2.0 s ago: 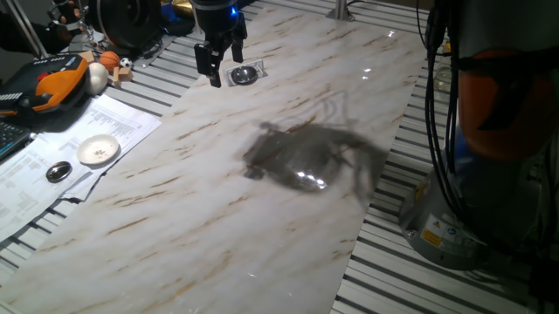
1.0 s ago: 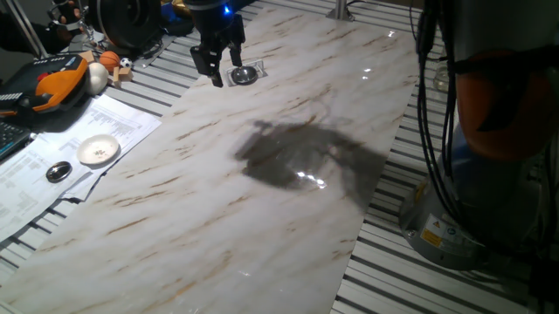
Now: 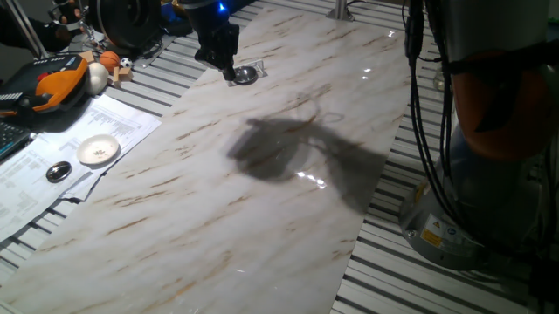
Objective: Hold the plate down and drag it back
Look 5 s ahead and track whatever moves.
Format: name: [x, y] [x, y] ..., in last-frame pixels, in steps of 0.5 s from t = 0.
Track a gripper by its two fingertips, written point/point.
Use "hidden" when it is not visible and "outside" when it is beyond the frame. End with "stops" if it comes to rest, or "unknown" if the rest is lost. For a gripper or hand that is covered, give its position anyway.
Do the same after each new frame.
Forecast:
gripper: [229, 78]/[230, 77] [230, 77]/[230, 77] [229, 77]/[229, 77] [229, 77]/[229, 77] [229, 76]/[229, 76] [230, 70]/[230, 70] [237, 68]/[237, 68] [245, 60]/[245, 60] stops

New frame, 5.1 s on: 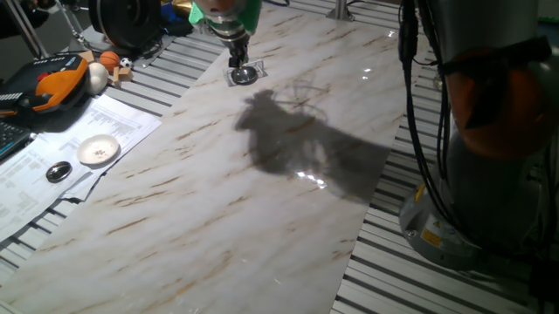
gripper: [244, 60]/[244, 60] [242, 62]/[242, 62] [242, 67]/[242, 67] [243, 67]/[243, 67] [243, 68]/[243, 68] [244, 72]/[244, 72] [244, 75]/[244, 75] stops

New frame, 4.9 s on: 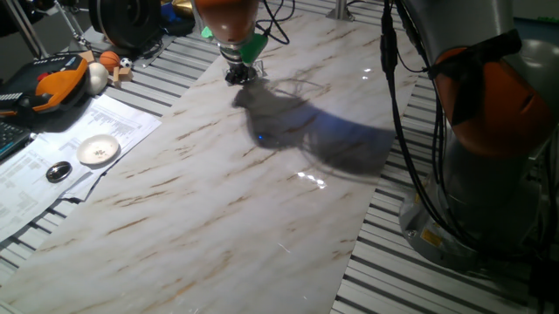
small shiny metal plate: [245, 75] [245, 76] [246, 76] [246, 77] [246, 80] [246, 82] [245, 83] [244, 85] [242, 88] [241, 92] [239, 96]
gripper: [243, 77]/[243, 77] [243, 78]/[243, 78] [243, 78]/[243, 78] [243, 80]/[243, 80] [242, 84]/[242, 84] [242, 85]/[242, 85] [241, 86]/[241, 86] [240, 89]/[240, 89] [238, 92]/[238, 92] [236, 96]/[236, 96] [236, 100]/[236, 100]

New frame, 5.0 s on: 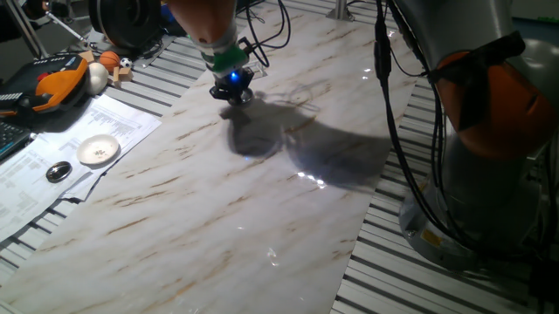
small shiny metal plate: [239, 96] [239, 96] [239, 96] [239, 96] [239, 96] [239, 96] [239, 96] [238, 97] [235, 101] [231, 107] [227, 114]
gripper: [236, 100]/[236, 100] [236, 100]/[236, 100] [236, 101]/[236, 101] [236, 101]/[236, 101] [236, 101]/[236, 101] [236, 101]/[236, 101] [234, 103]/[234, 103] [231, 103]/[231, 103] [228, 105]/[228, 105] [225, 112]/[225, 112] [220, 121]/[220, 121]

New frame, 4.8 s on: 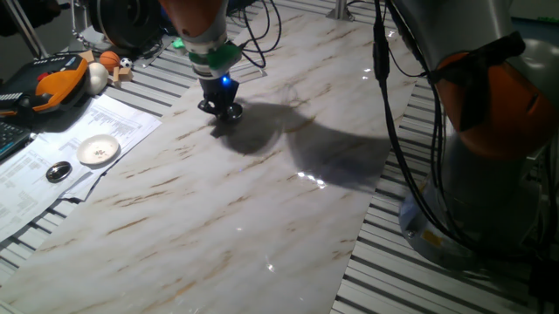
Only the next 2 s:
small shiny metal plate: [228, 112] [225, 119] [223, 125] stops
gripper: [222, 119]/[222, 119] [218, 127]/[218, 127] [214, 133]/[214, 133] [204, 134]/[204, 134] [197, 124]/[197, 124]

